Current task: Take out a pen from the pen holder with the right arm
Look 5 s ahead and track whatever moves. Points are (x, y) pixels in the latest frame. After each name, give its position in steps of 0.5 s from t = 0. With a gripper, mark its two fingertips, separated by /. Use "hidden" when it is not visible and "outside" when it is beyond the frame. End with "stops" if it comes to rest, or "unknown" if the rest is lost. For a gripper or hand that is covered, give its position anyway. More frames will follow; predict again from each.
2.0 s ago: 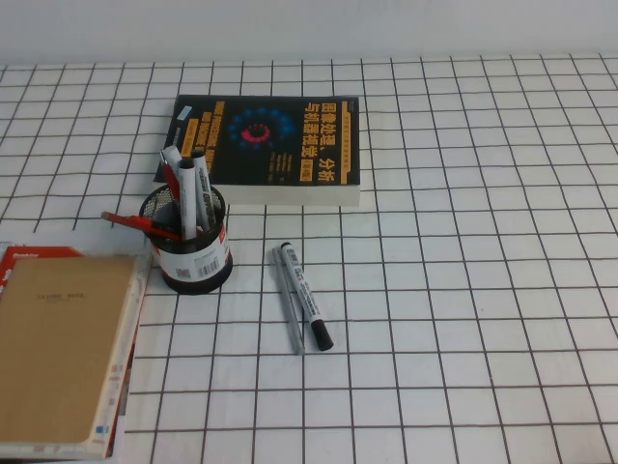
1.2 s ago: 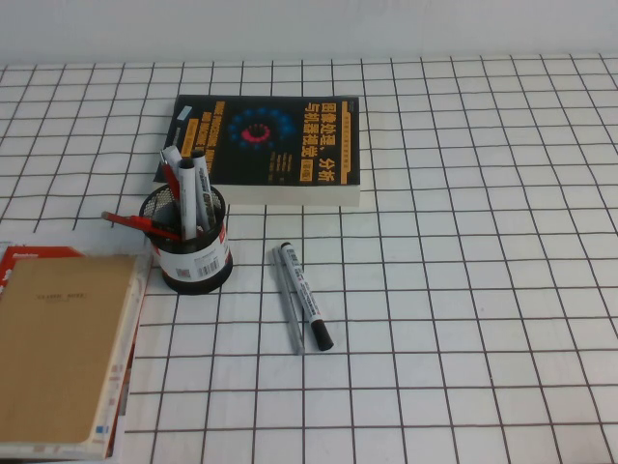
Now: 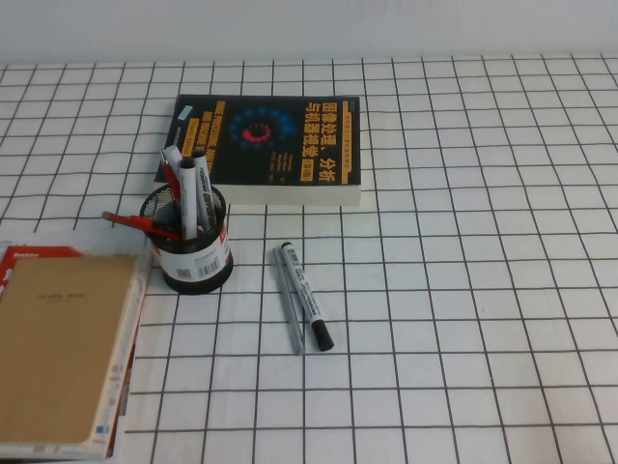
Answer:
red and black pen: (151, 232) (151, 232) (151, 232) (151, 232) (151, 232) (151, 232) (151, 232) (150, 230) (149, 230) (148, 230) (151, 219)
black robot gripper: outside outside (582, 304)/(582, 284) (348, 292)/(353, 249) (212, 285)/(229, 212) (131, 238)/(161, 205) (122, 231)/(147, 199) (120, 223)/(141, 196) (120, 221)/(138, 196) (119, 217)/(130, 200) (119, 199)/(128, 188)

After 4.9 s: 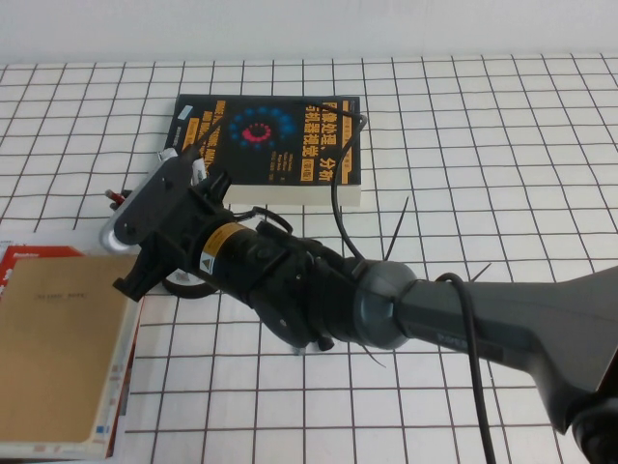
red and black pen: (150, 224) (156, 206) (160, 183) (186, 175) (246, 188) (270, 240) (270, 319) (275, 318) stops
black robot gripper: (115, 207)/(125, 195) (129, 178)/(136, 169) (133, 143)/(141, 135) (159, 125)/(169, 118) (219, 130)/(233, 124) (245, 178)/(262, 173) (248, 255)/(267, 250) (246, 255)/(272, 251) (269, 239)/(302, 235) (390, 245)/(414, 235) (550, 385)/(530, 332)

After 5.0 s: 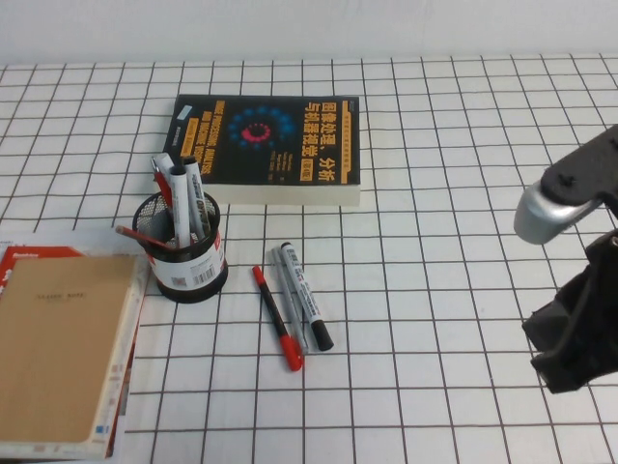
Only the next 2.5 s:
black robot gripper: (550, 385)/(530, 332) (575, 367)/(562, 304) outside outside outside outside

